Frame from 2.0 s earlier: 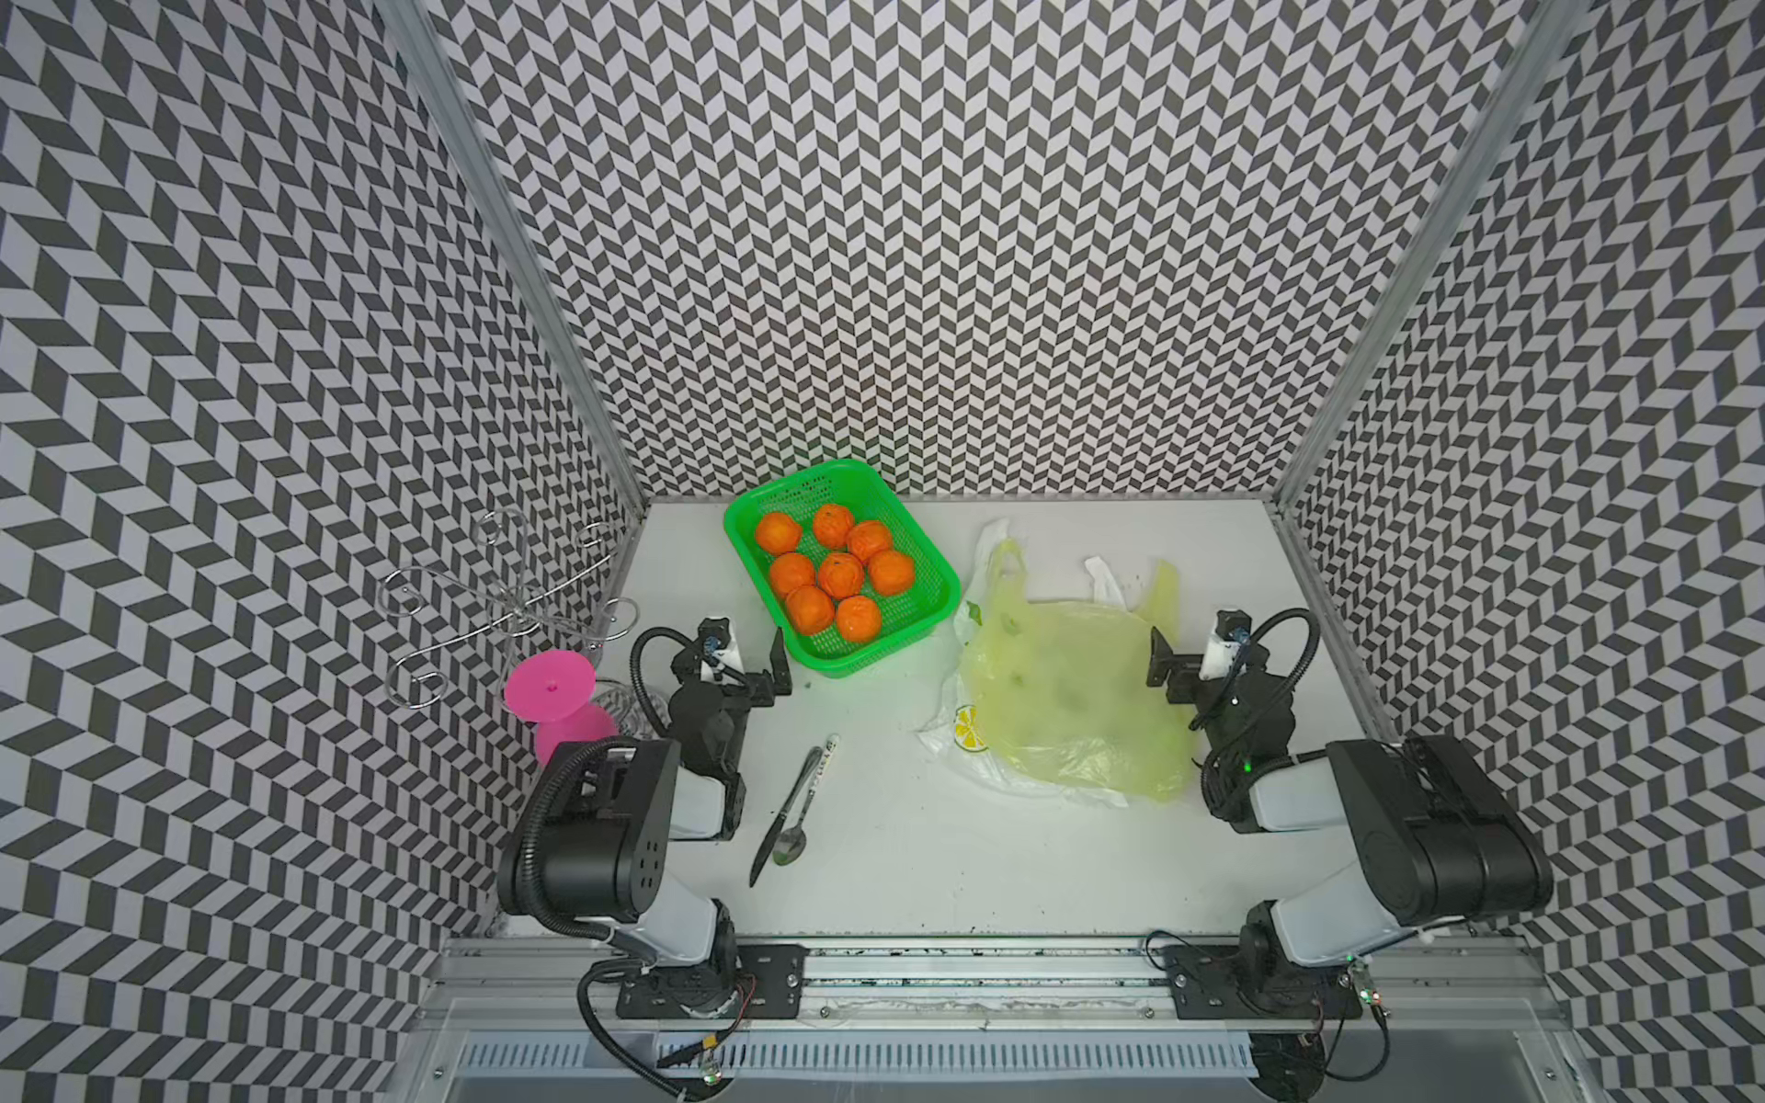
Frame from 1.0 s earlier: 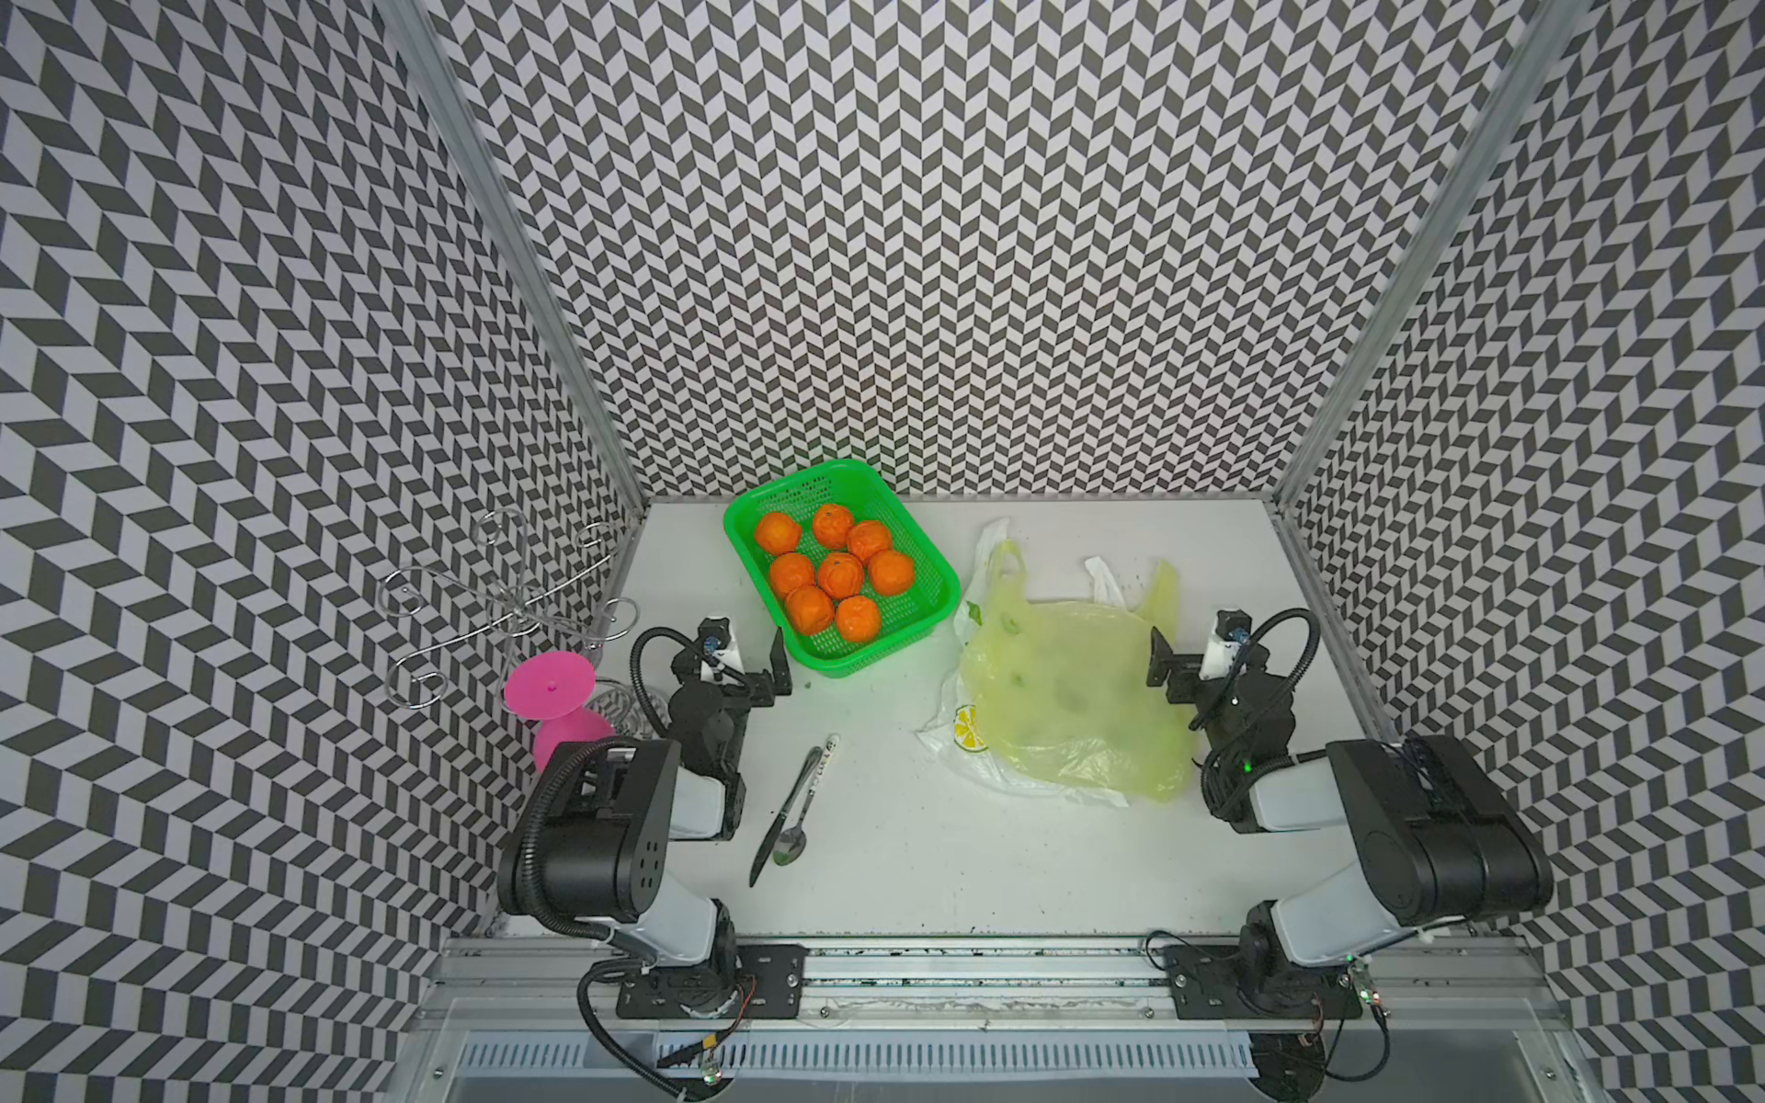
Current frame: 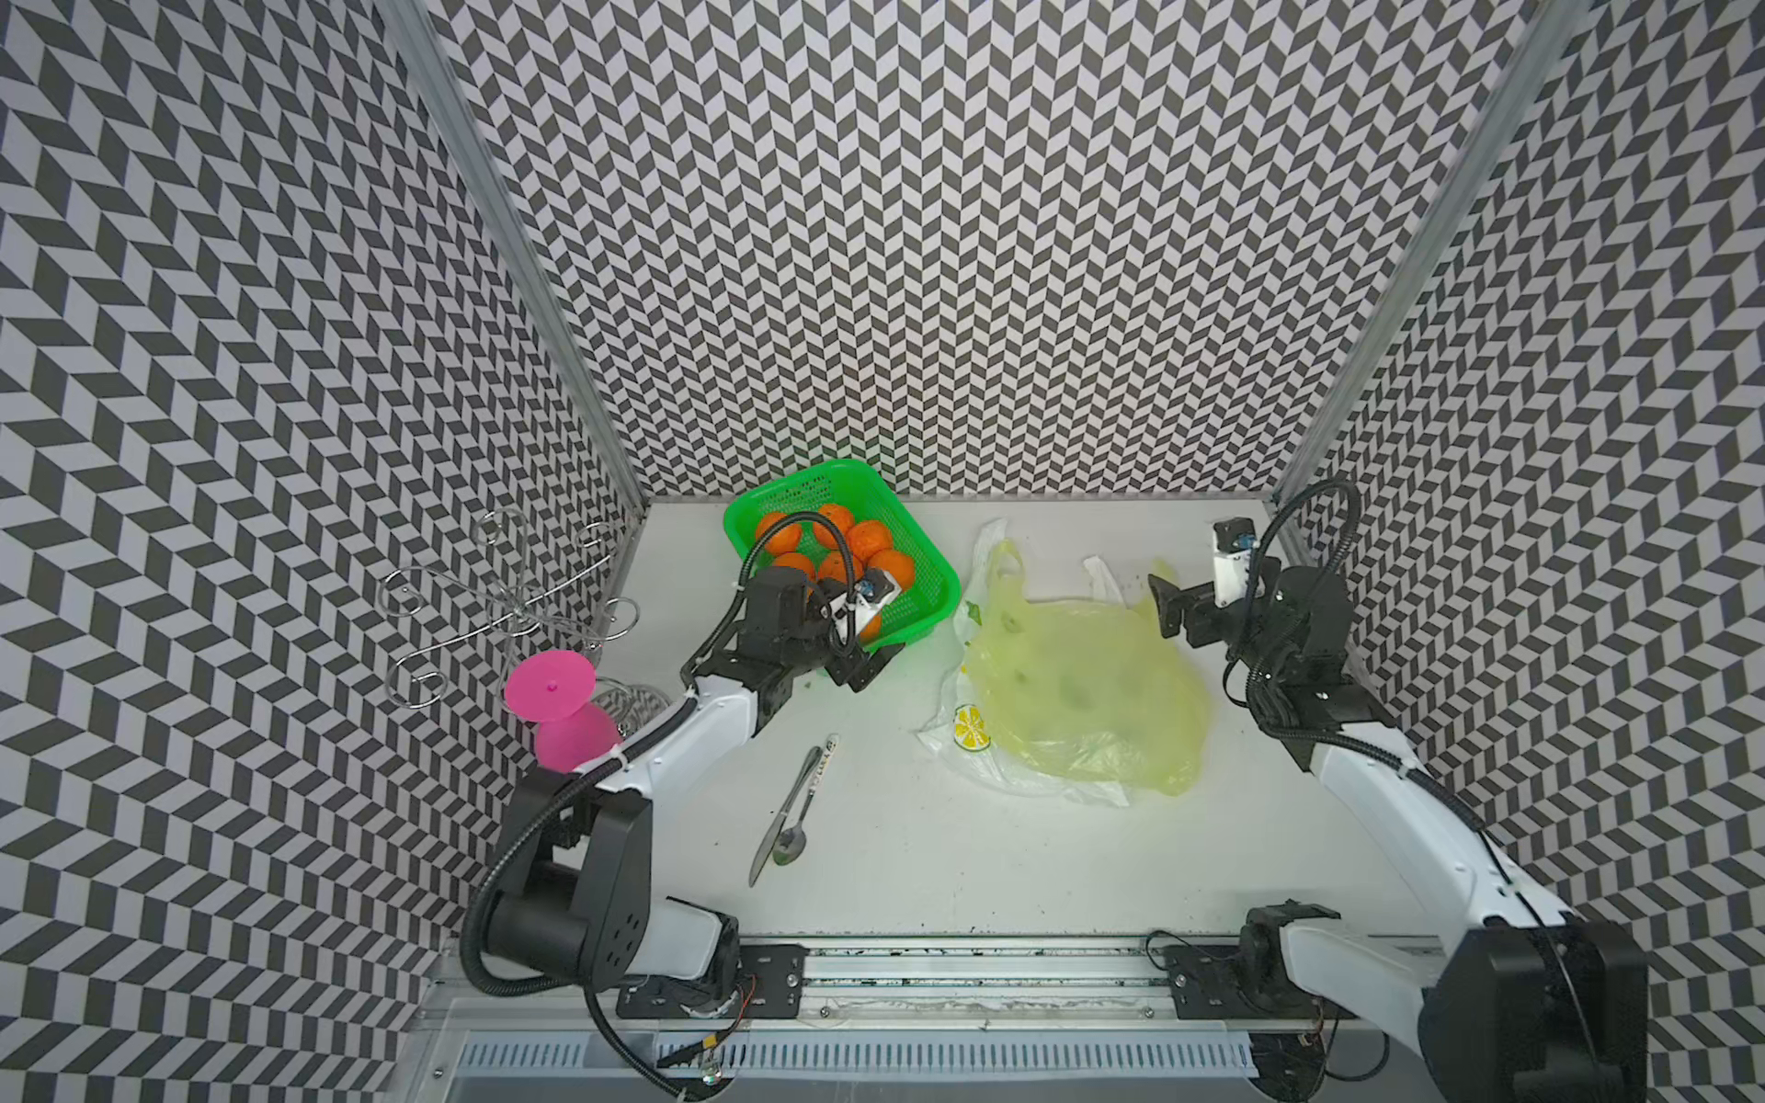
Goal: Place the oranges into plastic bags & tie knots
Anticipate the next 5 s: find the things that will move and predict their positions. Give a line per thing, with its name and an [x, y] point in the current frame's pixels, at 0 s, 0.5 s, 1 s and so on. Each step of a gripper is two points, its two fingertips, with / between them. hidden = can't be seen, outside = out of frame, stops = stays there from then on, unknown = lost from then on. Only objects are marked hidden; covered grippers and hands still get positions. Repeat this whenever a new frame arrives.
yellow-green plastic bag: [1084, 684] [1084, 684] [1084, 684] [1084, 684] [1084, 684] [1081, 685] [1081, 675] [1152, 600] [1159, 583] [1123, 604] [1049, 642]
white lemon-print plastic bag: [1042, 684] [1042, 684] [1042, 684] [1042, 684] [1042, 684] [1040, 684] [1047, 685] [1122, 674] [1163, 659] [1179, 641] [1186, 610]
orange: [778, 532] [778, 532] [786, 522] [833, 505] stops
orange: [833, 524] [833, 524] [841, 518] [877, 516] stops
orange: [869, 540] [869, 540] [877, 536] [905, 540] stops
orange: [791, 574] [791, 574] [798, 561] [819, 543] stops
robot's left gripper: [861, 596]/[899, 645] [899, 599]/[920, 636] [908, 626]/[912, 647] [872, 642]/[872, 654] [865, 616]/[871, 651] [949, 612]/[976, 647] [922, 721]/[939, 774] [990, 714]/[1002, 759] [1084, 662]/[1103, 713] [945, 588]/[973, 637] [812, 569]/[855, 592]
robot's right gripper: [1152, 579]/[1220, 555] [1116, 611]/[1171, 579] [1106, 620]/[1156, 585] [1088, 635]/[1134, 596] [1112, 611]/[1166, 577] [1148, 656]/[1204, 648] [1139, 681]/[1152, 681] [1225, 547]/[1225, 547] [1258, 457]/[1258, 457] [1140, 536]/[1140, 536] [1019, 821]/[1018, 816]

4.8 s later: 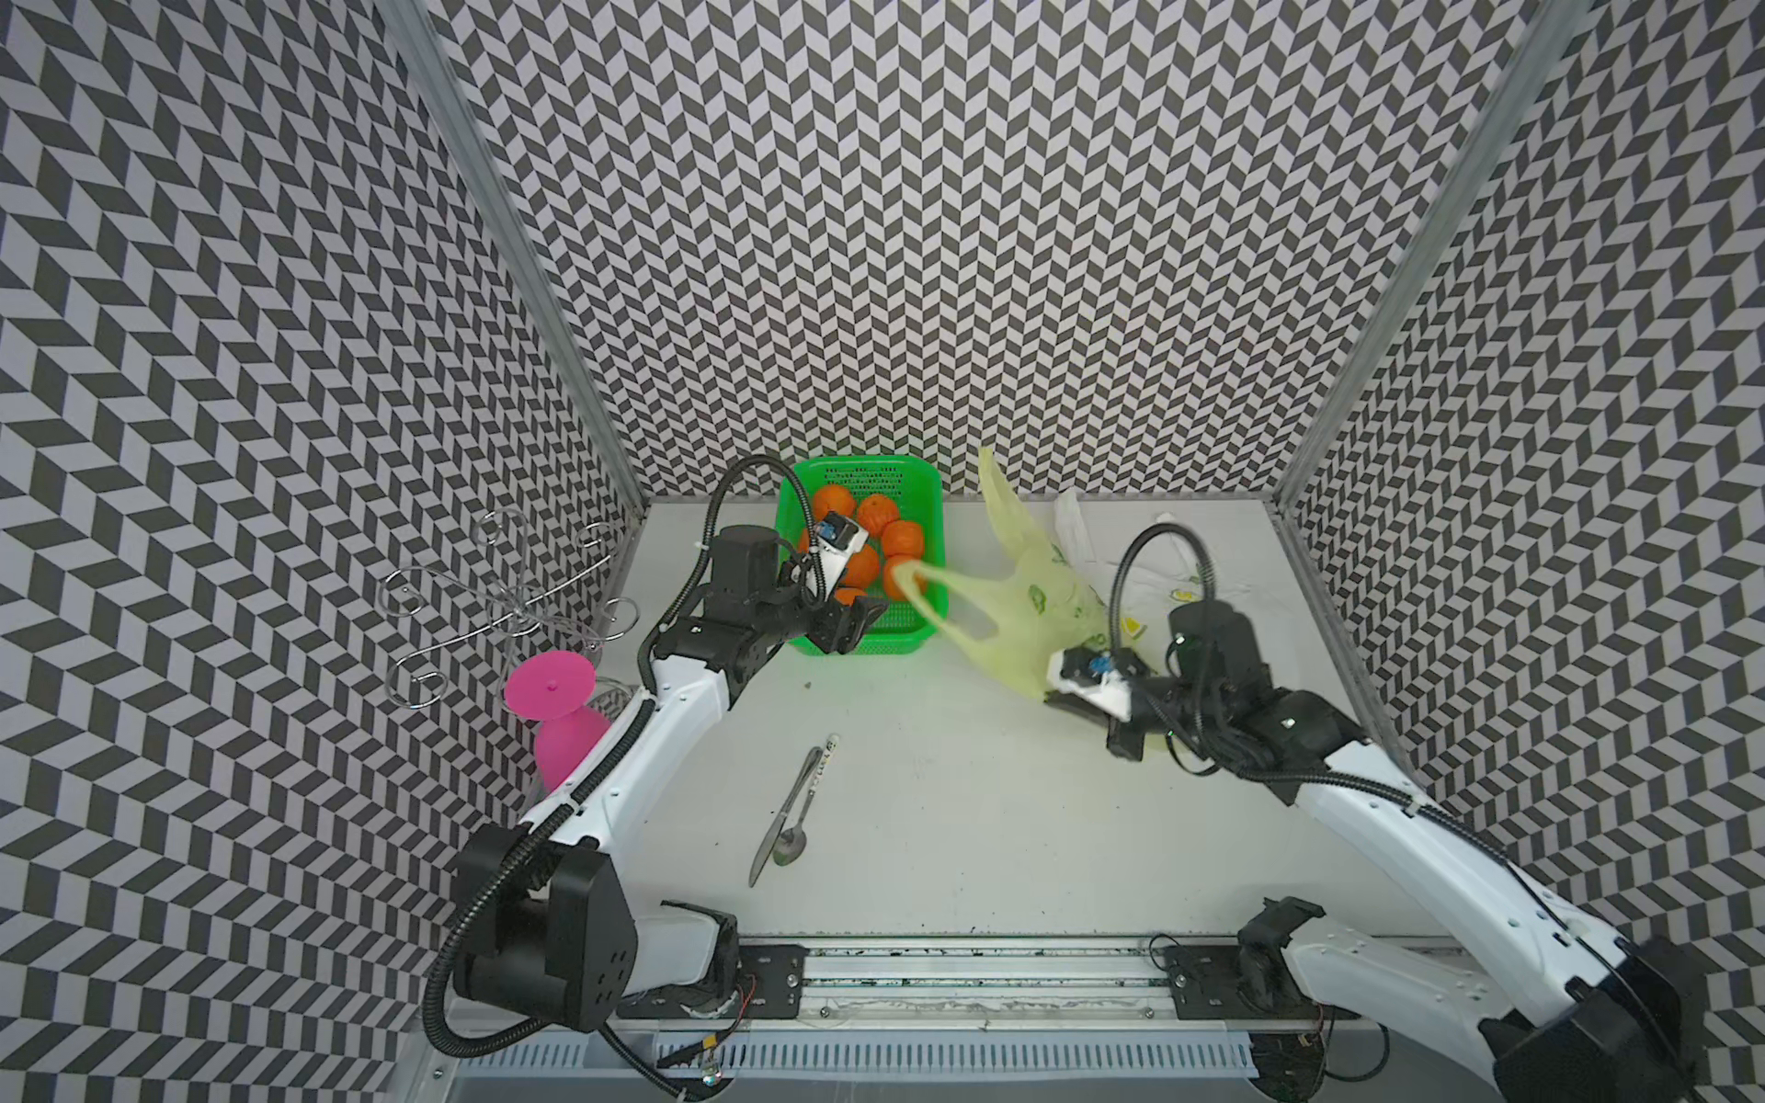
yellow-green plastic bag: [1042, 612] [1058, 687] [1071, 748] [1074, 758] [1072, 764] [1078, 759] [1073, 742] [1074, 661] [1087, 601] stops
robot's left gripper: [848, 574]/[887, 604] [813, 569]/[856, 592] [827, 582]/[869, 609] [821, 590]/[864, 617] [862, 602]/[897, 645] [899, 640]/[924, 684] [931, 656]/[932, 659] [977, 611]/[977, 612] [1004, 629]/[1005, 630] stops
robot's right gripper: [1044, 701]/[1044, 701] [1067, 805]/[1066, 797] [976, 742]/[1000, 669] [980, 734]/[1000, 701] [1003, 693]/[1003, 693] [1027, 697]/[1027, 697] [1029, 681]/[1029, 681] [1075, 557]/[1075, 557] [1084, 581]/[1111, 547] [1072, 631]/[1112, 577] [1080, 591]/[1100, 563]

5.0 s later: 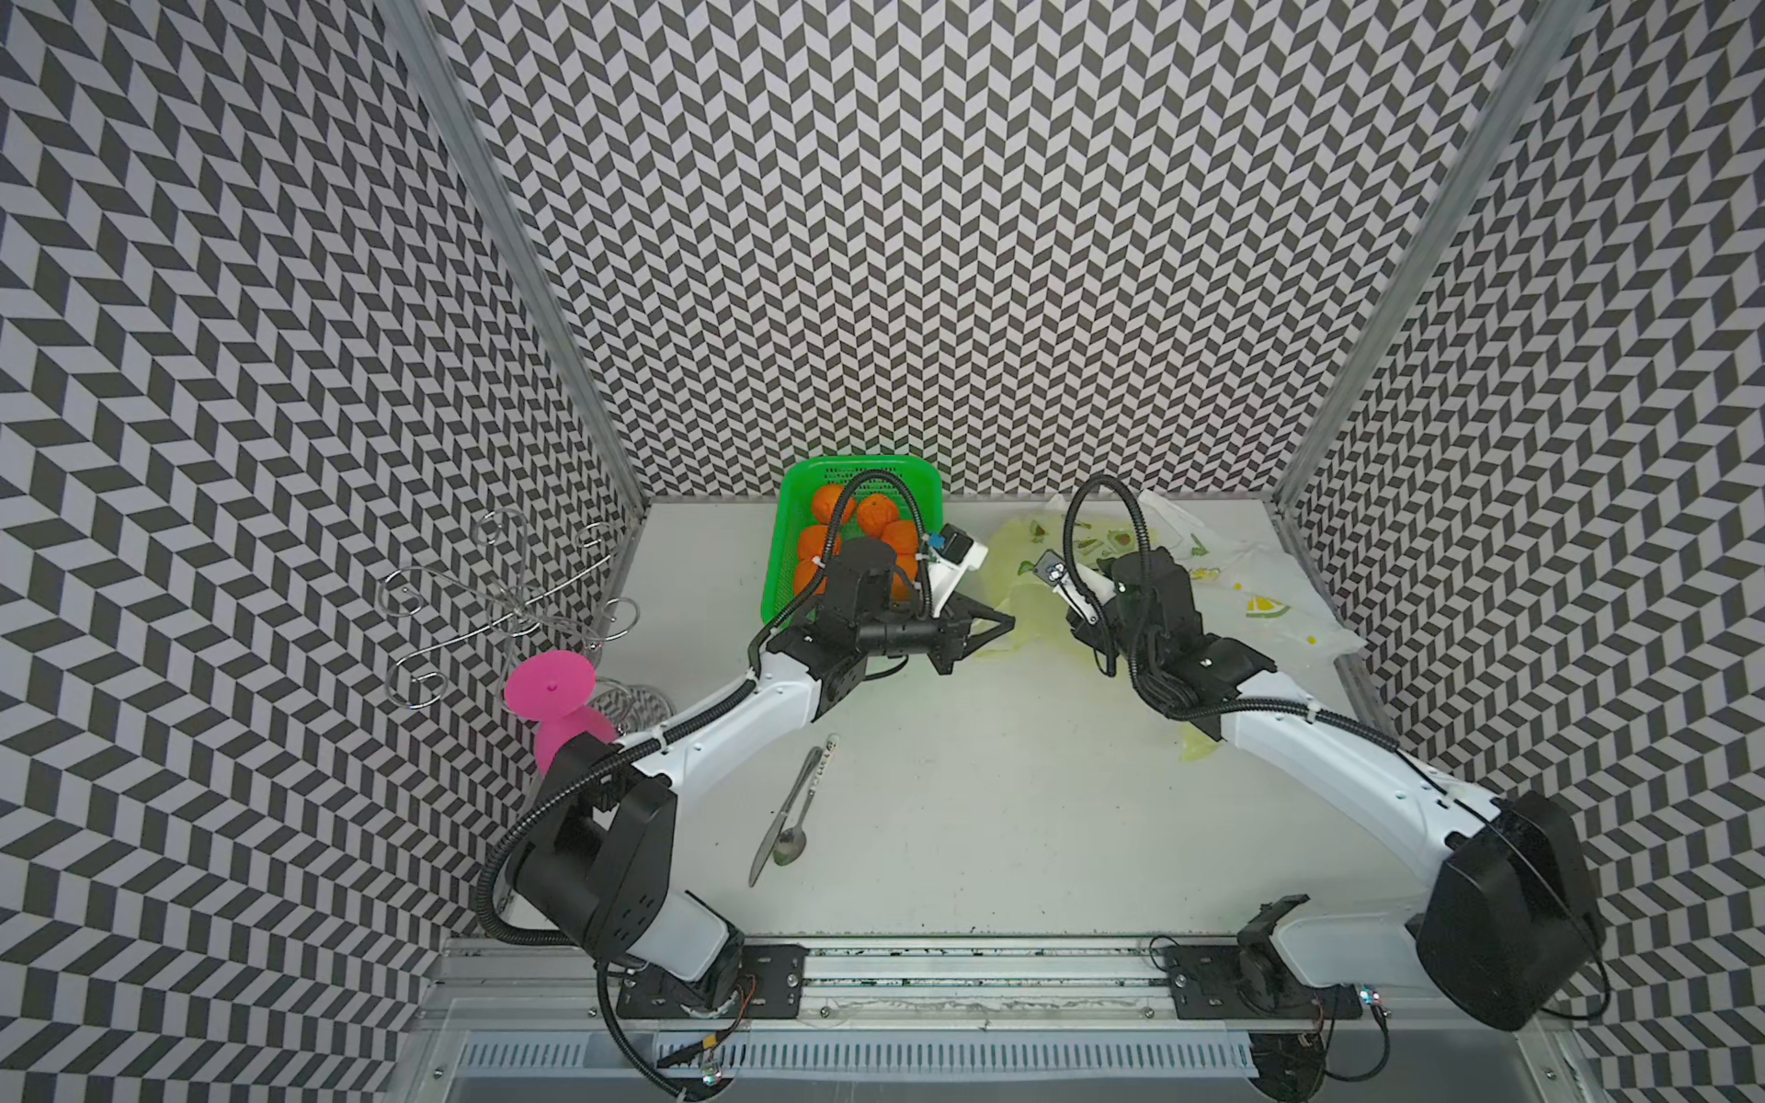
yellow-green plastic bag: [1092, 596] [1087, 607] [1064, 604] [1058, 607] [1054, 610] [1054, 612] [1045, 612] [1033, 614] [1029, 634] [1027, 646] [1028, 651]
orange: [905, 576] [905, 576] [905, 576] [905, 576] [904, 576] [902, 580] [930, 647] [990, 689] [1009, 615] [1003, 637] [999, 668]
robot's left gripper: [1013, 623]/[1014, 623] [984, 599]/[996, 613] [892, 514]/[925, 568] [838, 560]/[879, 588] [879, 559]/[916, 586] [892, 562]/[922, 585] [891, 600]/[914, 633] [1024, 681]/[1028, 736] [995, 586]/[1015, 636] [982, 613]/[999, 660] [999, 605]/[1018, 662]
robot's right gripper: [1080, 591]/[1100, 563] [1075, 591]/[1075, 590] [1052, 564]/[1052, 564] [1043, 574]/[1043, 574] [1052, 553]/[1052, 553] [1054, 560]/[1054, 560] [1051, 561]/[1051, 561] [1028, 554]/[1028, 554] [1018, 574]/[1018, 574] [1024, 590]/[1024, 590] [1044, 582]/[1044, 582]

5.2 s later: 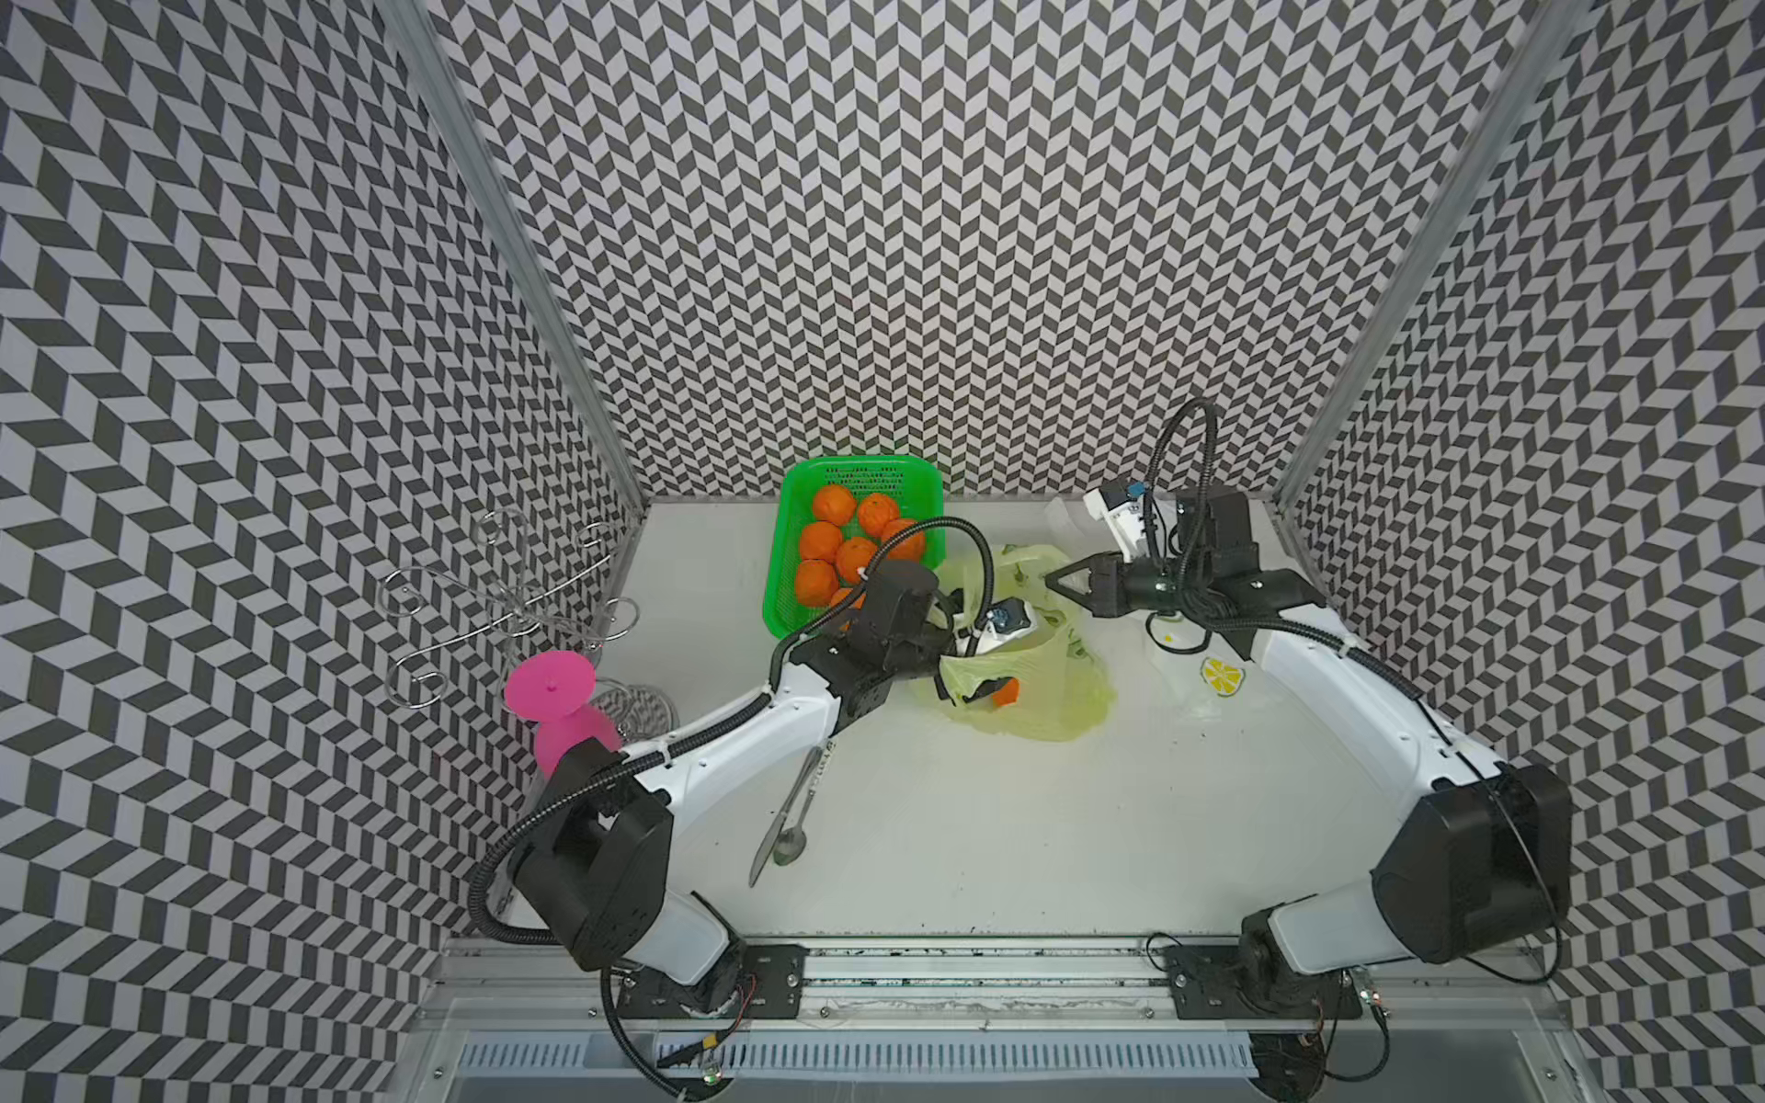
yellow-green plastic bag: [1029, 651] [1045, 631] [1043, 624] [1048, 618] [1048, 620] [1047, 623] [1044, 628] [1048, 634] stops
orange: [998, 684] [1048, 676] [1051, 673] [1062, 676] [1060, 678] [1061, 672] [1063, 662] [1067, 656] [1069, 658] [1071, 653] [1080, 643]
orange: [849, 609] hidden hidden [850, 609] [855, 609] [864, 607] [874, 603] [927, 640] [1008, 660] [1031, 656] [1049, 656]
robot's left gripper: [1002, 614]/[1019, 671] [1004, 623]/[1020, 680] [951, 624]/[965, 679] [835, 595]/[863, 631] [836, 596]/[873, 618] [844, 604]/[883, 627] [864, 596]/[892, 612] [926, 618]/[942, 661] [1014, 632]/[1028, 676] [1003, 621]/[1025, 667] [995, 622]/[1019, 675]
robot's right gripper: [1048, 579]/[1048, 579] [1065, 564]/[1065, 564] [1070, 563]/[1070, 563] [1083, 554]/[1083, 554] [1080, 556]/[1080, 556] stops

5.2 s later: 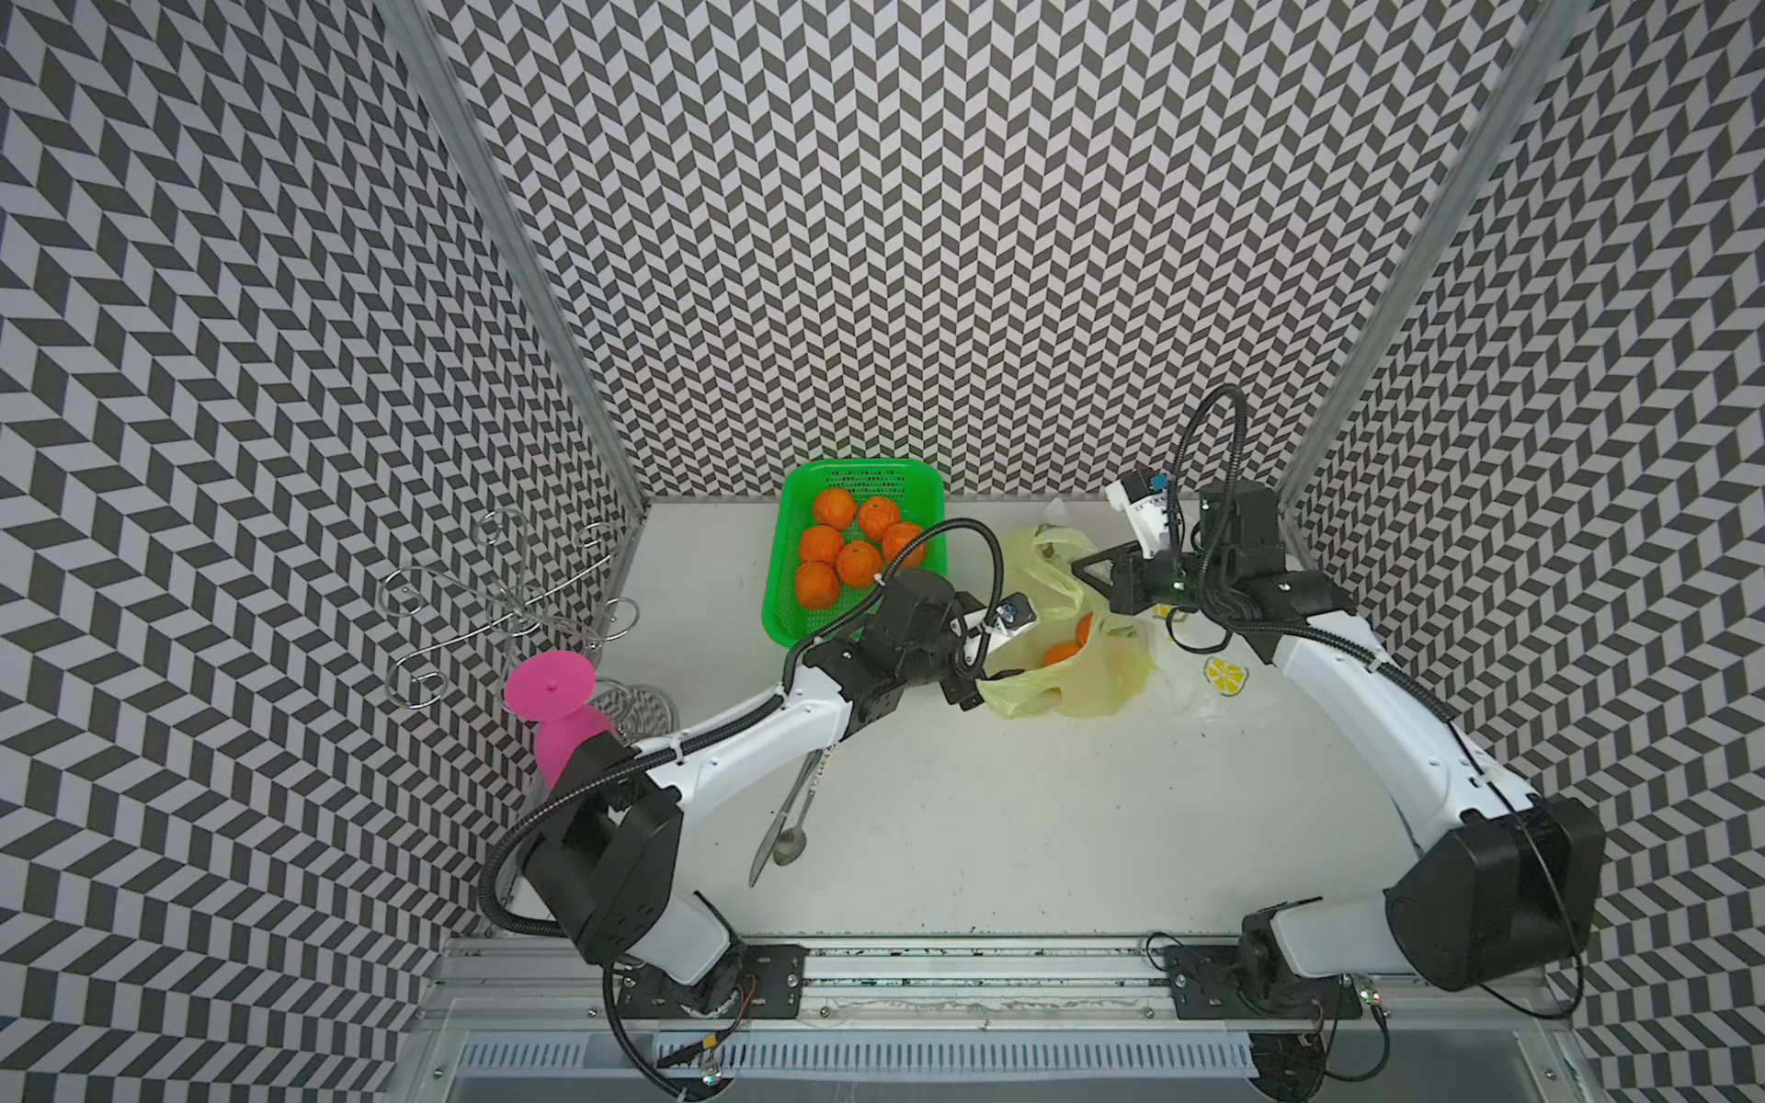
orange: [816, 585] hidden hidden hidden [863, 571] [920, 605] [1015, 662] [1018, 651] [1032, 686] stops
robot's left gripper: [992, 615]/[1018, 670] [906, 592]/[933, 642] [800, 564]/[843, 591] [806, 565]/[844, 592] [828, 572]/[857, 596] [934, 614]/[950, 656] [1014, 637]/[1028, 676] [1014, 628]/[1040, 666] [999, 599]/[1029, 651] [892, 585]/[921, 632] [852, 540]/[889, 573]

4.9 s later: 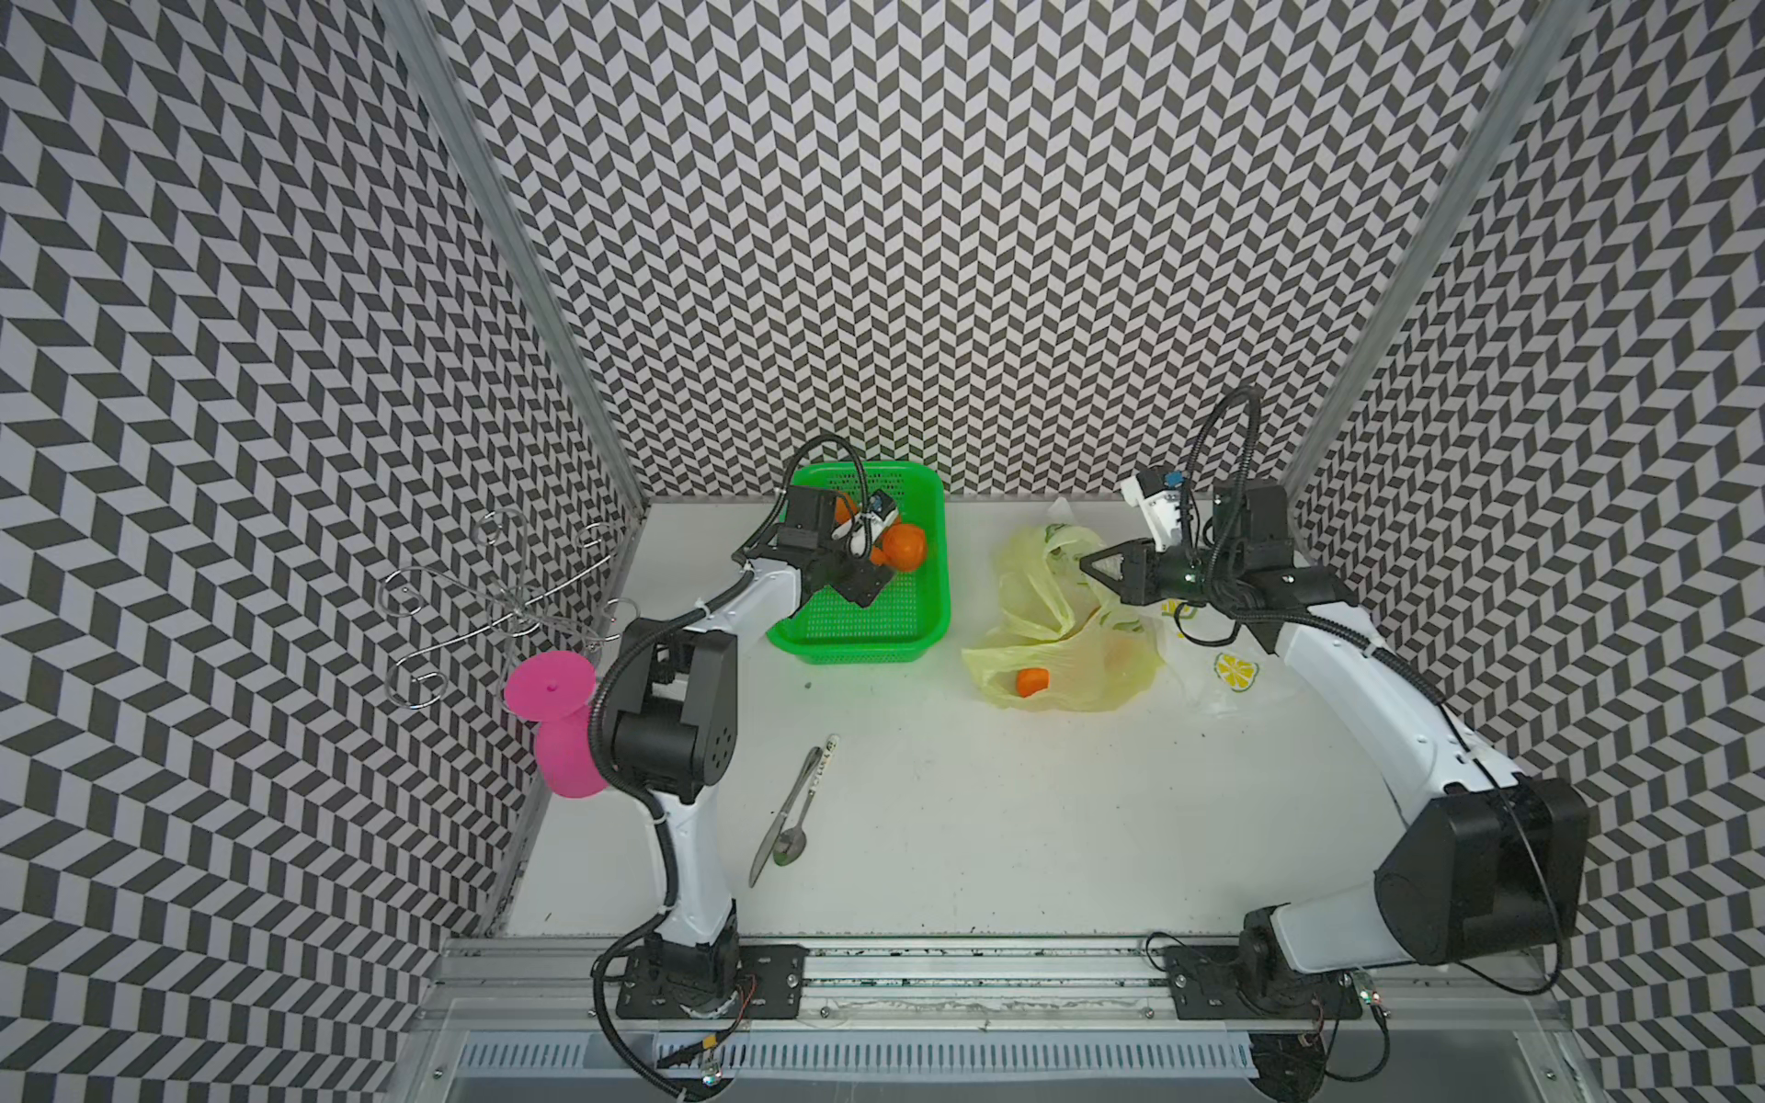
orange: hidden [868, 573] [891, 609] [992, 646] [1041, 649] [1059, 663] [1059, 671] [1057, 673] [1044, 676] [1022, 686] [1043, 681]
robot's left gripper: [852, 542]/[890, 575] [859, 561]/[886, 586] [887, 596]/[908, 632] [1007, 647]/[1018, 693] [1035, 615]/[1058, 657] [1004, 597]/[1041, 642] [971, 598]/[1000, 652] [997, 607]/[1018, 670] [1048, 630]/[1055, 663] [1006, 603]/[1007, 604] [994, 614]/[994, 615]
robot's right gripper: [1083, 562]/[1083, 562] [1083, 563]/[1083, 563] [1081, 566]/[1082, 566] [1079, 567]/[1079, 567] [1076, 571]/[1076, 571] [1084, 567]/[1085, 567] [1085, 567]/[1085, 567] [1084, 566]/[1084, 566] [1082, 568]/[1082, 568] [1091, 560]/[1121, 536] [1007, 813]/[992, 725]

